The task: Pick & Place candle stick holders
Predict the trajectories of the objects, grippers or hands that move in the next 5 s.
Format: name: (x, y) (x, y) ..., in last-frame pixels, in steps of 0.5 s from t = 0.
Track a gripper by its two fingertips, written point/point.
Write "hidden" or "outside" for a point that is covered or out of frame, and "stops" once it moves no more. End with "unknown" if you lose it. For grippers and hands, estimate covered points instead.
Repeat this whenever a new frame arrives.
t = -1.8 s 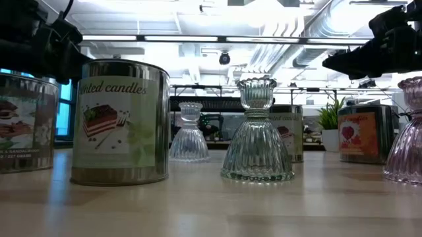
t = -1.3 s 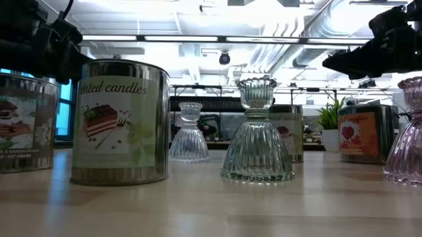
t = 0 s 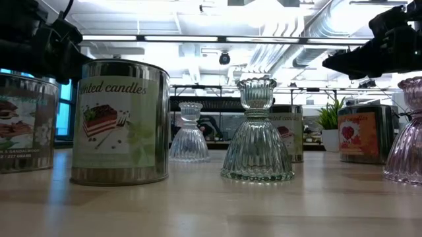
robot's right gripper: (325, 65)/(322, 66) (325, 65)/(322, 66) (325, 65)/(322, 66) (325, 66)/(322, 66) (325, 53)/(322, 58) (328, 51)/(327, 55) (349, 62)/(348, 67) (355, 87)/(350, 90) (350, 101)/(339, 104) (350, 113)/(337, 116) (347, 117)/(337, 119)

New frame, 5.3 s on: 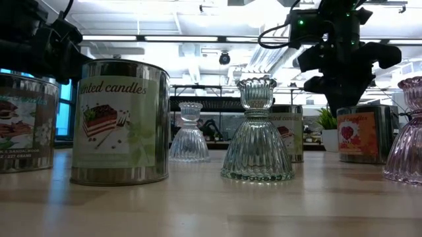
candle tin with orange label: (366, 134) (366, 134) (366, 134) (366, 134) (367, 134) (368, 133) (363, 126) (355, 115) (343, 101) (318, 79) (289, 73)
robot's right gripper: (349, 122)/(340, 125) (349, 123)/(343, 125) (350, 124)/(344, 125) (350, 124)/(349, 124) (358, 118)/(358, 118) (352, 115)/(352, 115) (343, 101)/(343, 101) (339, 97)/(339, 97) (333, 88)/(333, 88) (314, 66)/(314, 66) (288, 63)/(288, 63)

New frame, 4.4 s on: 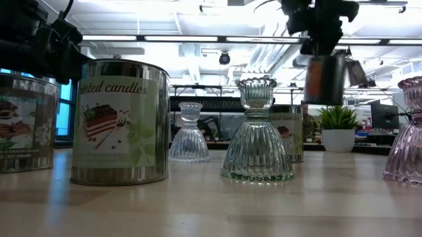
candle tin with orange label: (324, 80) (294, 74) (271, 70) (260, 76) (250, 82) (248, 85) (248, 87) (249, 88) (249, 89) stops
robot's right gripper: (318, 68)/(318, 68) (292, 63)/(292, 63) (272, 58)/(272, 58) (258, 64)/(258, 64) (252, 71)/(252, 71) (251, 75)/(251, 75) (251, 76)/(251, 76) (251, 77)/(251, 77) (251, 78)/(251, 78) (249, 83)/(249, 83) (248, 82)/(248, 82)

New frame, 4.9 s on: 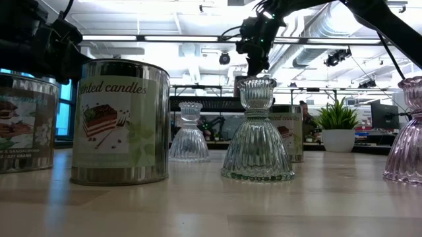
robot's right gripper: (248, 82)/(248, 82) (246, 85)/(246, 85) (246, 86)/(246, 86) (246, 85)/(247, 86) (247, 85)/(248, 86) (246, 85)/(248, 86) (246, 85)/(249, 86) (247, 80)/(250, 81) (251, 65)/(254, 67) (251, 55)/(253, 59) (255, 61)/(256, 66)

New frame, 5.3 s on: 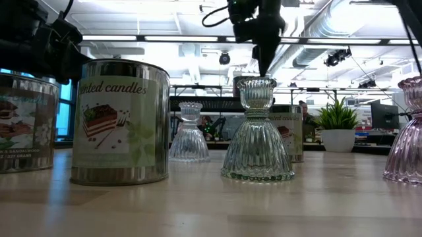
robot's right gripper: (266, 72)/(264, 78) (295, 81)/(287, 86) (320, 90)/(300, 93) (315, 103)/(290, 103) (321, 109)/(293, 107) (316, 120)/(290, 116) (311, 122)/(290, 119) (303, 122)/(291, 119) (299, 121)/(293, 119) (299, 121)/(294, 120) (299, 121)/(299, 121)

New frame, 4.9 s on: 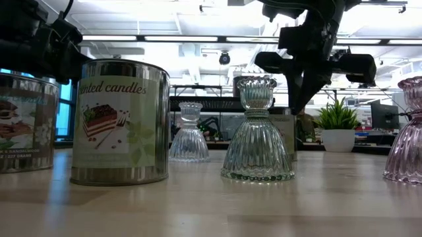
candle tin with green cake label: (275, 134) (278, 133) (285, 128) (278, 105) (272, 82) (265, 69) (257, 69) (249, 69) (246, 72) (247, 77) (248, 80)
robot's right gripper: (298, 121)/(297, 120) (303, 121)/(303, 121) (304, 106)/(303, 106) (302, 105)/(302, 105) (293, 69)/(293, 69) (279, 39)/(279, 39) (269, 42)/(269, 42) (259, 50)/(259, 50) (254, 59)/(254, 59) (255, 63)/(255, 63) (256, 66)/(256, 66)

